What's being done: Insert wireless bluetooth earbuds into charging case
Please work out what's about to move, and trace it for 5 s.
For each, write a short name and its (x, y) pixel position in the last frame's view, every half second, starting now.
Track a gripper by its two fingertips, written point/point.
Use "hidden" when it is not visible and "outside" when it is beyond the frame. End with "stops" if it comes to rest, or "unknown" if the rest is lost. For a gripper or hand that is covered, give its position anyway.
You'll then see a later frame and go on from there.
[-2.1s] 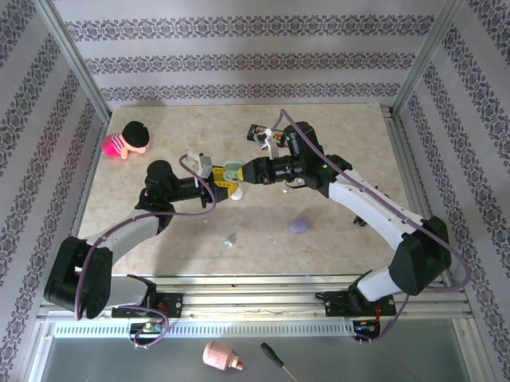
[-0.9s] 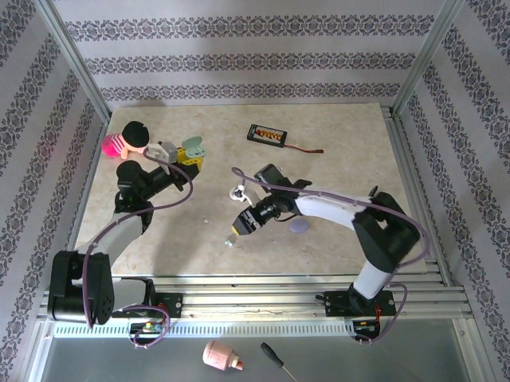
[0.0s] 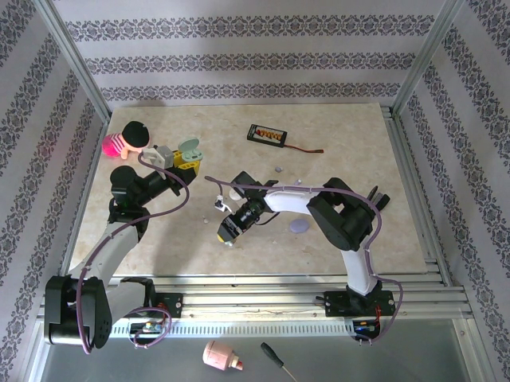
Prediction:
mint green charging case: (190, 150) (190, 150) (190, 150) (190, 150) (190, 150) (203, 155) (218, 157) stops
mint green earbud: (229, 243) (229, 243) hidden hidden (233, 238) (245, 196) (241, 156) (224, 161) (219, 162) hidden (218, 162)
robot's left gripper: (191, 153)/(198, 160) (191, 153)/(198, 160) (191, 153)/(197, 160) (191, 153)/(197, 160) (191, 154)/(198, 161) (203, 157)/(209, 165) (220, 159)/(225, 167) (224, 158)/(229, 167) stops
robot's right gripper: (219, 240)/(225, 236) (221, 243)/(226, 238) (224, 246)/(228, 242) (225, 246)/(228, 244) (230, 242)/(232, 241) (251, 191)/(252, 190) (241, 153)/(242, 152) (224, 154)/(225, 153) (217, 161)/(219, 160) (214, 162)/(220, 158) (224, 153)/(236, 145)

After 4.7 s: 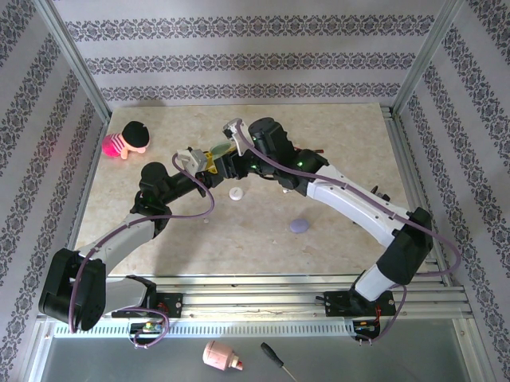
mint green charging case: (222, 155) (222, 158) (221, 160) (221, 159) (224, 149) (231, 142) (238, 146) (246, 158) (251, 169) stops
robot's left gripper: (222, 156)/(227, 164) (222, 158)/(228, 166) (222, 159)/(228, 168) (221, 158)/(227, 166) (223, 148)/(229, 155) (233, 139)/(239, 148) (235, 138)/(244, 153) (223, 161)/(240, 183) (216, 172)/(235, 194) (211, 173)/(232, 191) (227, 177)/(244, 198)
robot's right gripper: (214, 162)/(224, 156) (230, 143)/(243, 138) (221, 143)/(233, 141) (228, 150)/(240, 149) (239, 145)/(244, 154) (235, 139)/(236, 147) (236, 142)/(236, 146) (248, 153)/(250, 156) (248, 163)/(252, 166) (253, 162)/(269, 166) (285, 192)/(307, 195)

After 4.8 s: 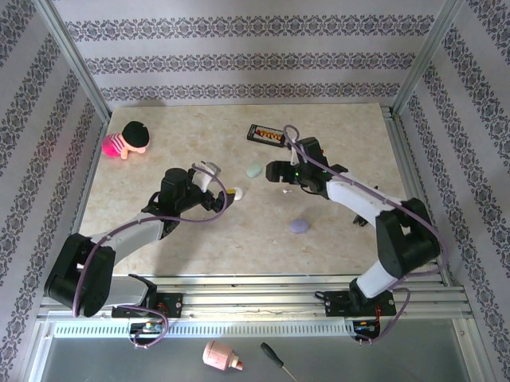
robot's left gripper: (214, 172)/(234, 189) (268, 194)/(277, 219) (288, 209)/(294, 234) (265, 208)/(274, 233) (248, 207)/(260, 232) (242, 205)/(256, 228) (246, 202)/(259, 226) stops
robot's right gripper: (270, 172)/(291, 173) (307, 206)/(327, 217) (314, 205)/(331, 217) (293, 221)/(307, 231) (281, 207)/(295, 214) (281, 217)/(300, 217) (287, 229)/(301, 228) (287, 227)/(301, 225) (286, 226)/(301, 223) (284, 223)/(297, 219) (286, 221)/(294, 219)

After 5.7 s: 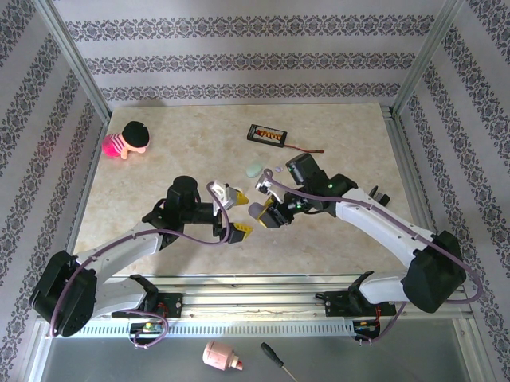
robot's left gripper: (249, 202)/(253, 228) (251, 211)/(253, 228) (252, 215)/(253, 228) (253, 217)/(253, 226) (254, 212)/(254, 219) (254, 211)/(254, 218) (255, 206)/(254, 220) (256, 205)/(255, 220) (256, 208)/(255, 217) stops
robot's right gripper: (257, 221)/(260, 214) (253, 226)/(254, 219) (254, 227)/(254, 220) (255, 229)/(256, 222) (257, 228)/(259, 217) (258, 224)/(260, 213) (258, 222)/(259, 215) (257, 219)/(257, 212) (257, 219)/(258, 212) (258, 218)/(261, 204) (260, 210)/(265, 195)

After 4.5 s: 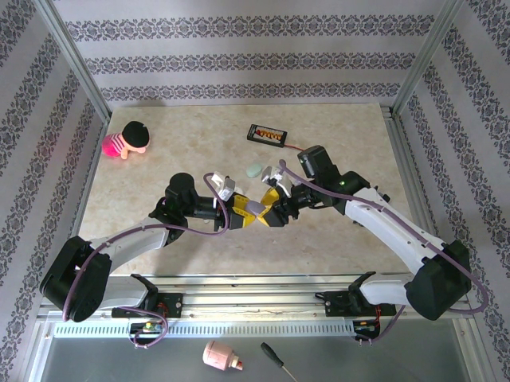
purple charging case: (254, 208) (255, 208) (254, 195) (247, 185) (237, 181) (230, 180) (229, 184) (227, 187) stops
robot's left gripper: (256, 208)/(255, 216) (255, 210)/(254, 218) (255, 201)/(255, 209) (247, 173)/(248, 182) (237, 173)/(240, 182) (227, 185)/(231, 194) (227, 188)/(231, 197) (226, 190)/(230, 199) stops
robot's right gripper: (258, 218)/(261, 204) (260, 210)/(265, 195) (262, 198)/(270, 177) (292, 145)/(313, 141) (284, 160)/(303, 155) (276, 164)/(285, 158) (275, 167)/(281, 162) (274, 170)/(279, 164) (274, 171)/(280, 164) (276, 173)/(281, 167) (281, 170)/(284, 167)

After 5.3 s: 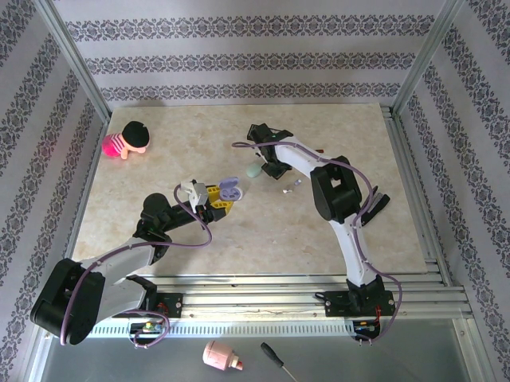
purple charging case: (229, 189) (229, 189) (231, 189) (232, 190) (232, 190) (235, 187) (238, 185) (240, 184) (242, 184) stops
purple earbud: hidden hidden (285, 197) (278, 197) (271, 195) (261, 193) (250, 190) (246, 189) (244, 189) stops
robot's left gripper: (228, 191)/(232, 200) (228, 191)/(232, 199) (230, 192)/(234, 201) (231, 193)/(234, 201) (232, 194)/(236, 202) (234, 192)/(238, 200) (236, 189)/(241, 196) (241, 186)/(245, 194) stops
robot's right gripper: (281, 171)/(283, 169) (286, 175)/(289, 175) (285, 194)/(287, 195) (275, 193)/(277, 195) (270, 191)/(272, 193) (265, 182)/(266, 185) (252, 186)/(253, 188) (242, 181)/(243, 184) (240, 183)/(241, 185) (242, 187)/(243, 189) (240, 188)/(242, 192)

